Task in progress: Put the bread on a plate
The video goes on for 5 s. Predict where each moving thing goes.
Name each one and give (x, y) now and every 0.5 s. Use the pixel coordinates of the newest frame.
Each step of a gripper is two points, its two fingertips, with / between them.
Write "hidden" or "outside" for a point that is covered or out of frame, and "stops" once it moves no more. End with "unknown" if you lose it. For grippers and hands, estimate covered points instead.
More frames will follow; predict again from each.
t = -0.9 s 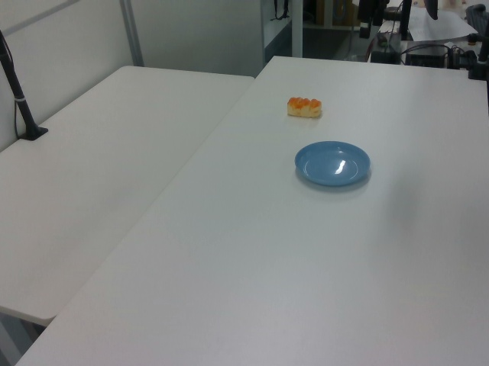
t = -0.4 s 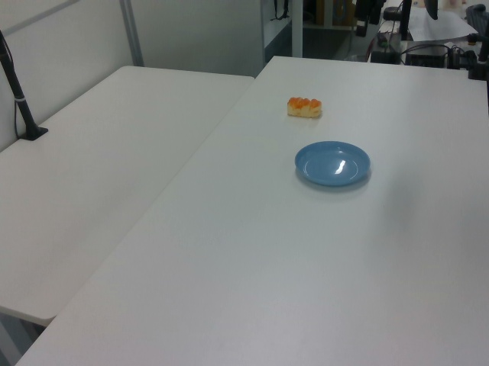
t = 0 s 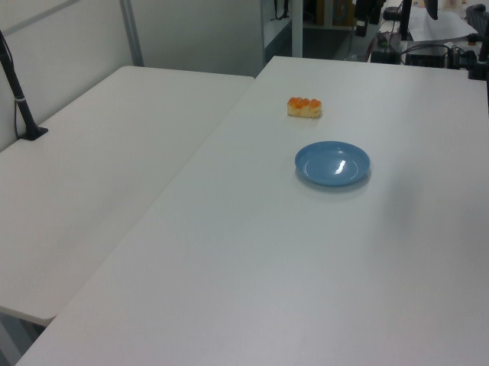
gripper: (374, 23)/(361, 35) (373, 23)/(361, 35) (373, 23)/(361, 35) (373, 23)/(361, 35) (365, 20)/(351, 32) (341, 31)/(325, 43) (339, 46)/(322, 58) (331, 70)/(314, 82) (316, 88)/(300, 101) (310, 96)/(295, 110) (312, 89)/(297, 104)

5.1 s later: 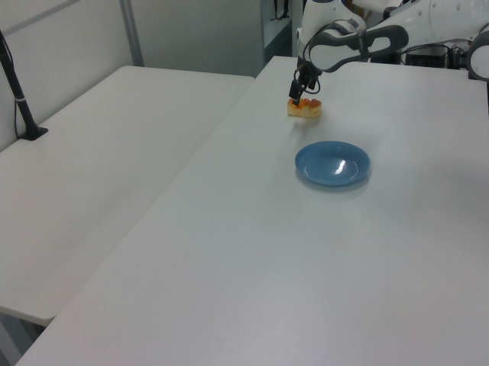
orange-topped bread roll: (304, 108) (304, 108) (303, 108) (306, 95) (322, 75) (331, 100) (335, 133) (332, 153) stops
gripper: (312, 89)/(297, 104) (314, 97)/(300, 112) (311, 105)/(303, 114) (311, 91)/(305, 97) (327, 70)/(321, 76) (336, 101)/(331, 108) (342, 133)/(337, 140) (337, 154)/(332, 162) (339, 143)/(327, 159) (344, 111)/(328, 131) (370, 34)/(352, 46)

